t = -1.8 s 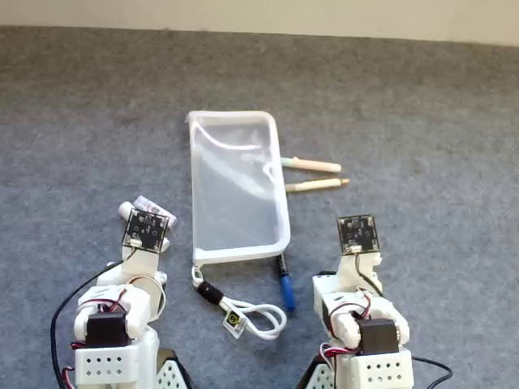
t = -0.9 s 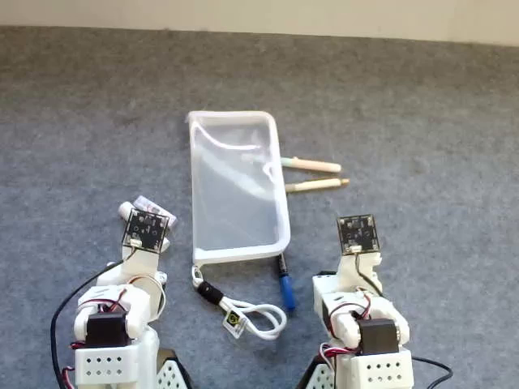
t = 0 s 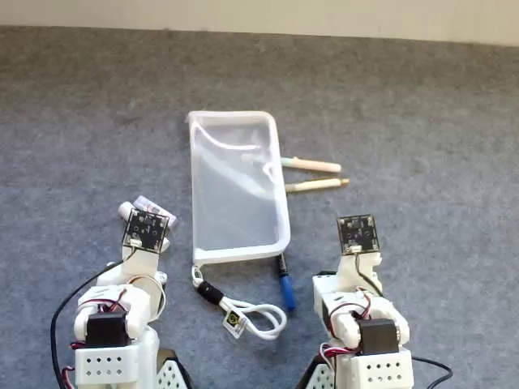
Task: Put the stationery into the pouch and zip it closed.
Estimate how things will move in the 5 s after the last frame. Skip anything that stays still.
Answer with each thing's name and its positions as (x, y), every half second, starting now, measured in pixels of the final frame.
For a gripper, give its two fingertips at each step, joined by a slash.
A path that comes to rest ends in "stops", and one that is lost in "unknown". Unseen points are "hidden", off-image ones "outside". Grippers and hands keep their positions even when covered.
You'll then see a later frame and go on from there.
left gripper: (146, 261)/(154, 262) (146, 261)/(154, 262) (146, 261)/(154, 262) (143, 259)/(152, 260) (136, 255)/(145, 256) (116, 255)/(125, 255) (98, 257)/(107, 256) (95, 257)/(105, 255) (93, 256)/(105, 249) (94, 254)/(110, 248) (96, 253)/(116, 246)
right gripper: (328, 272)/(336, 271) (328, 272)/(336, 271) (328, 271)/(336, 270) (329, 262)/(337, 261) (333, 242)/(341, 240) (306, 242)/(317, 236) (252, 263)/(267, 250) (201, 289)/(221, 272) (202, 295)/(219, 279) (200, 285)/(214, 273) (198, 275)/(208, 267)

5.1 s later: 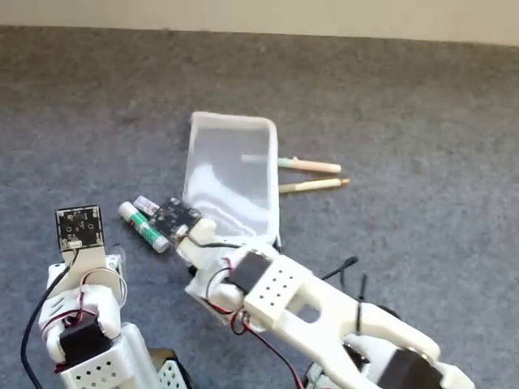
translucent zipper pouch: (231, 183) (237, 174) (242, 168) (243, 167) (241, 168) (235, 171) (218, 172) (201, 173) (191, 175) (192, 177) (201, 176)
left gripper: (96, 253)/(117, 246) (115, 243)/(153, 235) (136, 235)/(190, 231) (144, 228)/(194, 223) (152, 222)/(192, 218) (161, 219)/(181, 216) (148, 218)/(162, 217) (136, 218)/(143, 218) (128, 218)/(133, 218) (124, 220)/(140, 219) (122, 222)/(157, 219)
right gripper: (197, 273)/(207, 266) (203, 254)/(213, 247) (208, 239)/(218, 232) (211, 243)/(221, 235) (214, 249)/(224, 242) (217, 259)/(226, 252) (233, 251)/(244, 243) (250, 243)/(261, 234) (263, 235)/(273, 227) (261, 238)/(271, 229) (249, 244)/(260, 235)

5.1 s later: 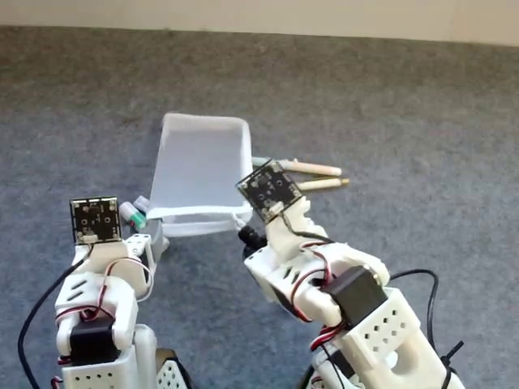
translucent zipper pouch: (203, 175) (195, 181) (187, 187) (181, 191) stops
left gripper: (122, 222)/(161, 219) (125, 225)/(152, 223) (129, 228)/(144, 227) (131, 230)/(138, 230) (131, 232)/(138, 232) (131, 232)/(138, 232) (131, 232)/(138, 232) (131, 232)/(138, 232) (131, 232)/(138, 232) (131, 232)/(138, 232) (127, 229)/(134, 229)
right gripper: (247, 246)/(258, 237) (242, 253)/(254, 241) (238, 260)/(250, 246) (240, 262)/(253, 246) (262, 241)/(279, 231) (263, 236)/(283, 228) (261, 234)/(282, 226) (260, 232)/(282, 224) (265, 229)/(286, 222) stops

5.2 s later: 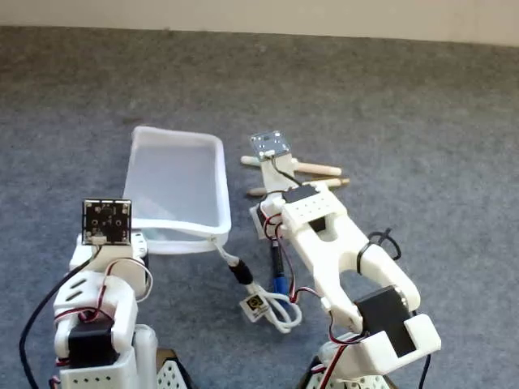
translucent zipper pouch: (176, 191) (162, 180) (157, 173) (159, 173) (162, 173) (162, 171) stops
blue marker: (277, 258) (277, 258) (279, 258) (282, 255) (282, 247) (271, 234) (248, 226) (228, 206) (210, 166) (183, 132) (169, 127)
left gripper: (126, 229)/(132, 229) (105, 212)/(113, 212) (94, 186)/(101, 186) (95, 177)/(102, 177) (99, 175)/(106, 175) stops
right gripper: (265, 229)/(286, 222) (265, 229)/(286, 222) (268, 228)/(282, 223) (270, 225)/(281, 222) (272, 214)/(283, 211) (261, 199)/(273, 195) (235, 192)/(250, 188) (216, 176)/(235, 170) (203, 143)/(224, 136) (170, 107)/(188, 100) (152, 102)/(172, 95)

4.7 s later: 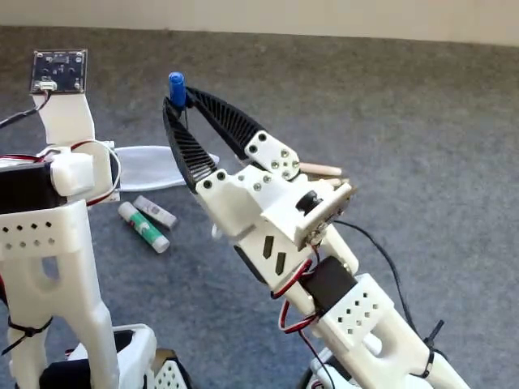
blue marker: (182, 126) (160, 128) (154, 131) (166, 170) hidden hidden hidden hidden hidden hidden hidden
right gripper: (167, 100)/(186, 93) (142, 104)/(162, 96) (134, 108)/(151, 100) (148, 148)/(164, 141) (152, 163)/(170, 146) (168, 162)/(189, 144) (205, 162)/(228, 147) (251, 139)/(274, 132) (291, 119)/(311, 123) (298, 144)/(313, 134) (301, 161)/(314, 141)

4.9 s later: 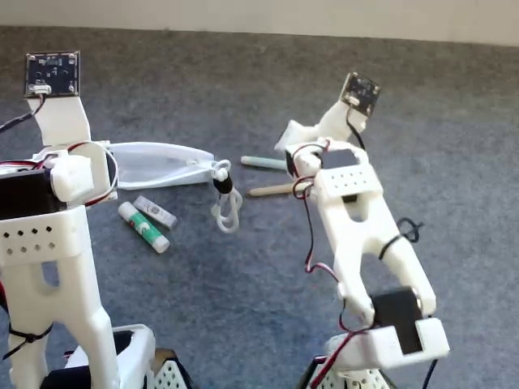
pastel blue and pink pen: (291, 165) (291, 165) (291, 165) (291, 165) (291, 165) (293, 162) (296, 159) (301, 154) (303, 143) (305, 133) (303, 128)
right gripper: (301, 160)/(314, 140) (302, 164)/(315, 144) (303, 169)/(315, 148) (305, 171)/(316, 151) (307, 170)/(317, 151) (311, 165)/(318, 151) (316, 159)/(318, 148) (323, 147)/(321, 137) (326, 135)/(323, 125) (329, 124)/(325, 114) (329, 117)/(324, 107)

